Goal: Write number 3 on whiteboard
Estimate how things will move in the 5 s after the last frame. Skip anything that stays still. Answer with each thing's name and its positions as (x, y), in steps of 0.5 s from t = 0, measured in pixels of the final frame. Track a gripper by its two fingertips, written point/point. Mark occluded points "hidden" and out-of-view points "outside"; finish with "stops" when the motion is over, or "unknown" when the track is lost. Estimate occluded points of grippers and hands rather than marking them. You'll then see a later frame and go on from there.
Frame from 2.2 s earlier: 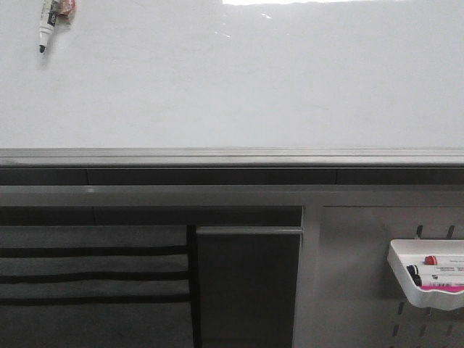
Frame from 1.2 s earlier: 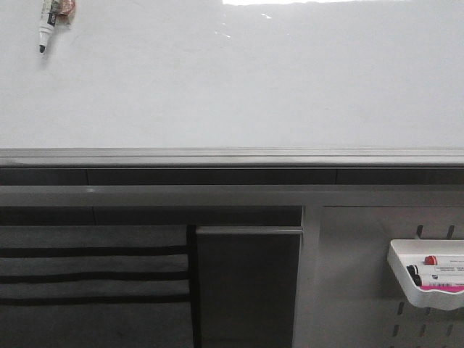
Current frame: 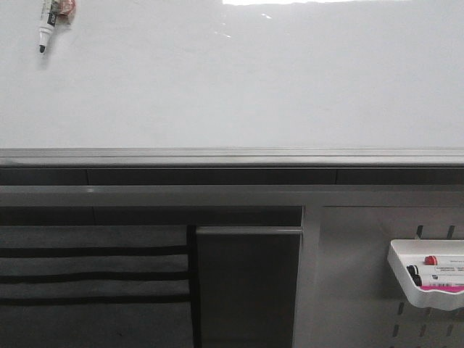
black marker with taped red magnet: (54, 15) (54, 15) (54, 15) (54, 15) (54, 15) (54, 15) (54, 15) (52, 13) (22, 6) (52, 6) (101, 11)
left gripper: outside outside outside outside outside (38, 12)/(7, 0) (66, 19)/(38, 2) (64, 22)/(47, 8) outside (61, 42)/(61, 25) (73, 49)/(77, 35)

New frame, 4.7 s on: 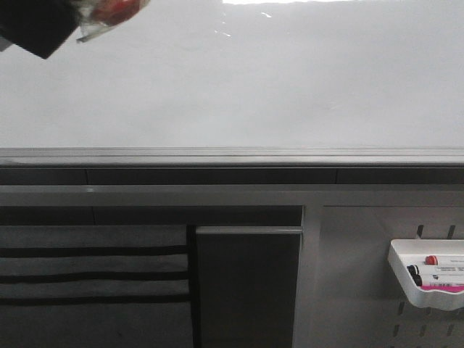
black marker with taped red magnet: (83, 9) (112, 12) (112, 12) (113, 12) (119, 10) (186, 11) (434, 38) (298, 4) (268, 5) (272, 10) (274, 14)
left gripper: (61, 42)/(61, 25) (81, 54)/(88, 41) (81, 54)/(88, 41) (82, 53)/(89, 41) (84, 52)/(91, 40) outside outside outside outside outside outside

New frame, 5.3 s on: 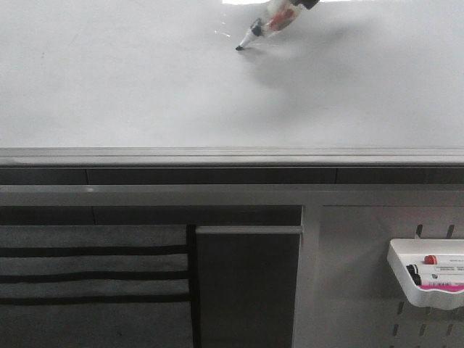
black marker with taped red magnet: (274, 17) (298, 40) (257, 23) (233, 6) (262, 13) (279, 27) (238, 21) (199, 10) (198, 9) (177, 11) (111, 11)
left gripper: outside outside outside outside outside outside (55, 30)/(43, 20) (165, 54)/(152, 35) (156, 52)/(154, 34) (140, 27)/(143, 14) (86, 15)/(90, 2)
right gripper: (295, 3)/(308, 7) (310, 28)/(326, 33) outside outside outside (325, 14)/(341, 24) (297, 10)/(310, 16) (255, 0)/(267, 0) outside outside outside

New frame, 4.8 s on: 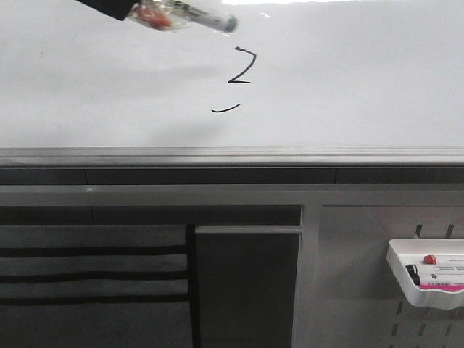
black marker with taped red magnet: (162, 12) (49, 25) (43, 72) (42, 81) stops
left gripper: (129, 11)/(136, 0) (40, 42)/(35, 26) (53, 105)/(32, 79) (57, 94)/(28, 48) outside outside outside outside outside outside outside

